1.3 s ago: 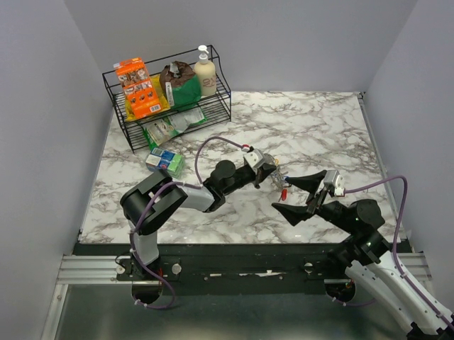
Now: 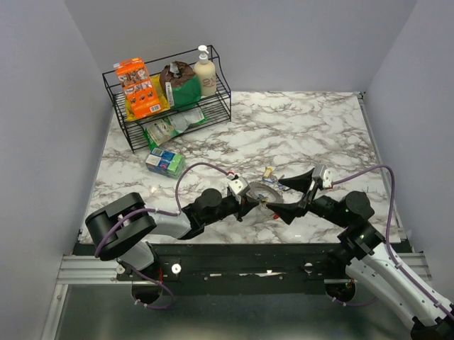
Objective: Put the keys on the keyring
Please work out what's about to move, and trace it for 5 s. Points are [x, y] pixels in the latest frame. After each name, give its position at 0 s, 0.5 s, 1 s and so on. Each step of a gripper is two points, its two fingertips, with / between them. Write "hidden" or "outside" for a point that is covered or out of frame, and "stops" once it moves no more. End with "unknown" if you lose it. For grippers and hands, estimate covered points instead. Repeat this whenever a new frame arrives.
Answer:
metal keyring disc with tagged keys: [264, 194] [261, 201] stops
robot's left gripper: [259, 202]/[259, 202] [253, 211]/[256, 214] [246, 201]/[259, 215] [242, 184]/[258, 198] [243, 179]/[259, 195] [235, 178]/[252, 192] [216, 173]/[237, 181] [185, 166]/[206, 164] [193, 163]/[213, 162] [178, 170]/[197, 164] [169, 165]/[189, 159]
robot's right gripper: [267, 202]/[278, 180] [266, 203]/[276, 181] [266, 203]/[275, 182] [265, 204]/[275, 182] [265, 203]/[274, 182] [264, 195]/[277, 178] [265, 189]/[282, 180] [269, 182]/[288, 177] [274, 180]/[294, 177] [290, 170]/[308, 173] [290, 170]/[308, 173]

